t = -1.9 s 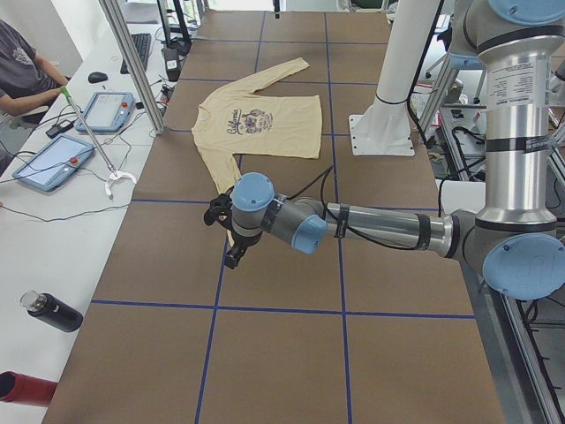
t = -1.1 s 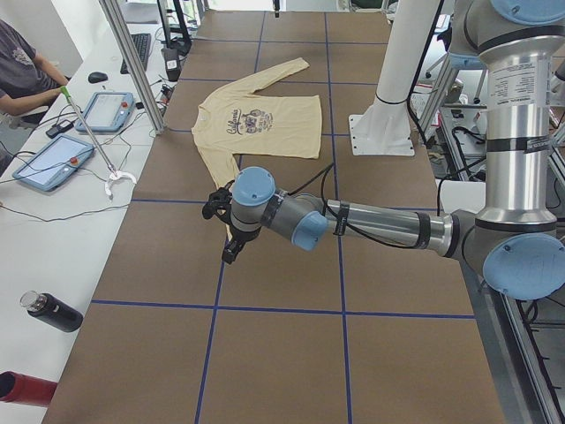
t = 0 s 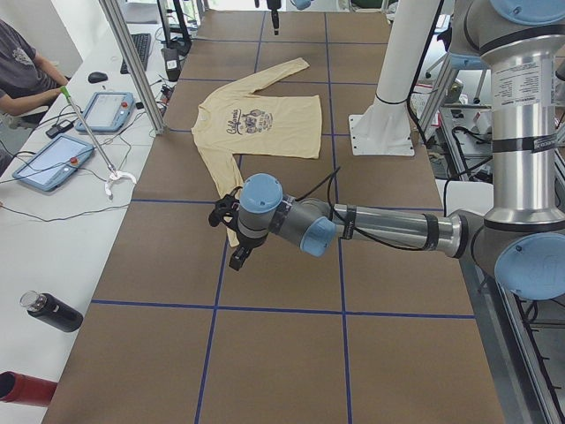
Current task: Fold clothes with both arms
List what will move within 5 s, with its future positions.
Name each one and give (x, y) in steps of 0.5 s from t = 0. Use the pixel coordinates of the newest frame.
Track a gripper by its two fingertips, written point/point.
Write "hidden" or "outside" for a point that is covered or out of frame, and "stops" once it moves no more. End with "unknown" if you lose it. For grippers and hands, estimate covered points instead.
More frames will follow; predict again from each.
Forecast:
robot's left gripper: (239, 264)/(255, 239) (238, 261)/(255, 236) (237, 257)/(255, 232) stops
robot's right gripper: (277, 36)/(276, 28) (288, 49)/(289, 43) (293, 56)/(296, 50) (297, 61)/(300, 54) (299, 60)/(301, 55) (300, 59)/(301, 58) (300, 57)/(300, 57) (276, 55)/(276, 55) (241, 65)/(241, 65) (220, 101)/(220, 101) (220, 121)/(220, 121)

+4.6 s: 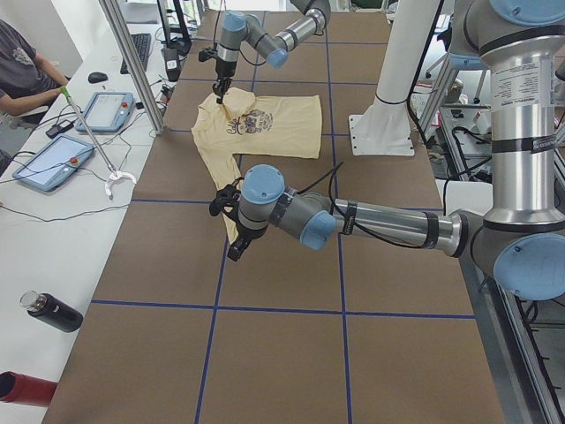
robot's left gripper: (237, 255)/(255, 231) (237, 254)/(255, 231) (238, 253)/(256, 229) (248, 242)/(260, 218) (233, 246)/(243, 224) (227, 247)/(236, 229) (229, 247)/(234, 236) (231, 248)/(235, 239) (232, 248)/(236, 240) (235, 243)/(236, 240) (244, 217)/(244, 217)
robot's right gripper: (220, 105)/(220, 104) (220, 123)/(220, 123) (215, 131)/(217, 129) (205, 121)/(217, 114) (224, 96)/(235, 89) (242, 72)/(249, 65) (246, 67)/(253, 60) (246, 67)/(253, 60) (246, 66)/(253, 59) (246, 65)/(253, 58) (250, 60)/(256, 53)

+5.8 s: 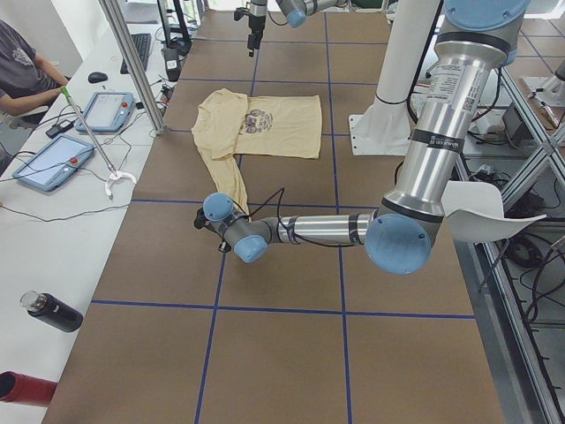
robot's left gripper: (234, 244)/(238, 236) (229, 247)/(233, 241) (227, 247)/(231, 241) (229, 247)/(232, 241) (229, 248)/(233, 241) (230, 247)/(233, 241) (232, 246)/(234, 242) (237, 234)/(237, 234) (235, 177)/(235, 177) (240, 125)/(240, 125) (235, 92)/(235, 92)
robot's right gripper: (252, 57)/(257, 50) (252, 56)/(257, 49) (252, 56)/(257, 49) (252, 57)/(257, 50) (252, 57)/(257, 50) (252, 57)/(257, 50) (252, 57)/(257, 50) (252, 56)/(257, 49) (252, 52)/(257, 44) (254, 45)/(257, 37) (257, 38)/(259, 29)

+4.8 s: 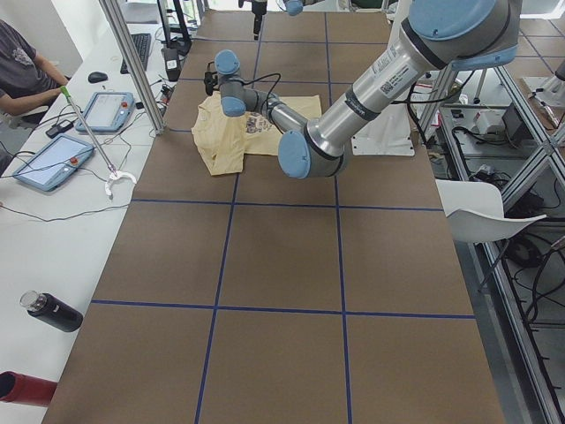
robot's left gripper: (237, 100)/(237, 99) (234, 81)/(234, 81) (235, 73)/(235, 73) (238, 68)/(238, 68) (241, 68)/(241, 66) (243, 71)/(242, 56) (251, 90)/(250, 69) (257, 104)/(259, 82) (262, 107)/(265, 86) (263, 109)/(266, 87) (263, 112)/(265, 90)
robot's right gripper: (256, 40)/(258, 31) (257, 36)/(259, 27) (257, 36)/(258, 26) (257, 35)/(258, 25) (257, 35)/(258, 26) (257, 35)/(258, 26) (263, 45)/(269, 39) (282, 68)/(291, 64) (301, 85)/(312, 82) (314, 95)/(325, 92) (314, 96)/(325, 93)

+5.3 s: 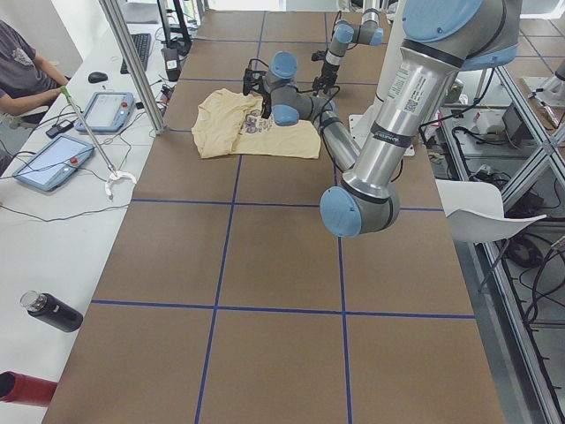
robot's left gripper: (262, 114)/(265, 93) (262, 115)/(265, 93) (263, 115)/(266, 93) (286, 126)/(284, 105) (317, 149)/(311, 131) (320, 154)/(315, 139) (320, 155)/(315, 142) (319, 158)/(315, 146) (319, 160)/(315, 149) (318, 158)/(316, 153) (318, 151)/(317, 151)

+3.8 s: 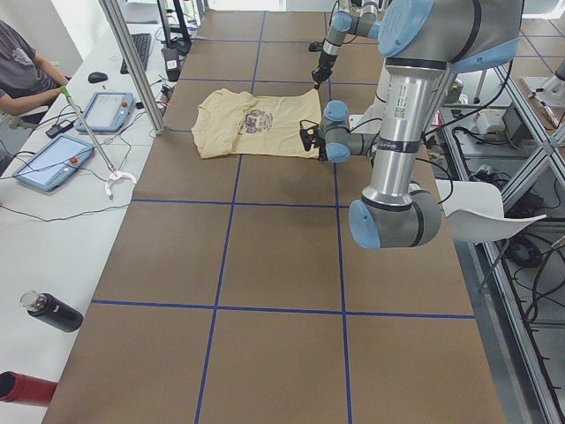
yellow long-sleeve shirt: (250, 124) (250, 123) (251, 121) (252, 120) (257, 120) (261, 119) (258, 119) (254, 119) (250, 120) (246, 121) (245, 122)
robot's left gripper: (319, 159)/(315, 148) (319, 159)/(316, 151) (317, 154)/(317, 154) (322, 143)/(322, 143) (333, 130)/(333, 130) (334, 120)/(334, 119) (302, 116)/(302, 116) (275, 126)/(275, 126) (255, 131)/(255, 131) (234, 137)/(234, 137) (225, 144)/(225, 144)
robot's right gripper: (316, 89)/(316, 89) (316, 89)/(316, 89) (316, 88)/(316, 88) (319, 83)/(319, 83) (326, 77)/(326, 77) (323, 71)/(323, 71) (300, 73)/(300, 73) (278, 67)/(278, 67) (249, 70)/(249, 70) (233, 78)/(233, 78) (228, 89)/(228, 89)

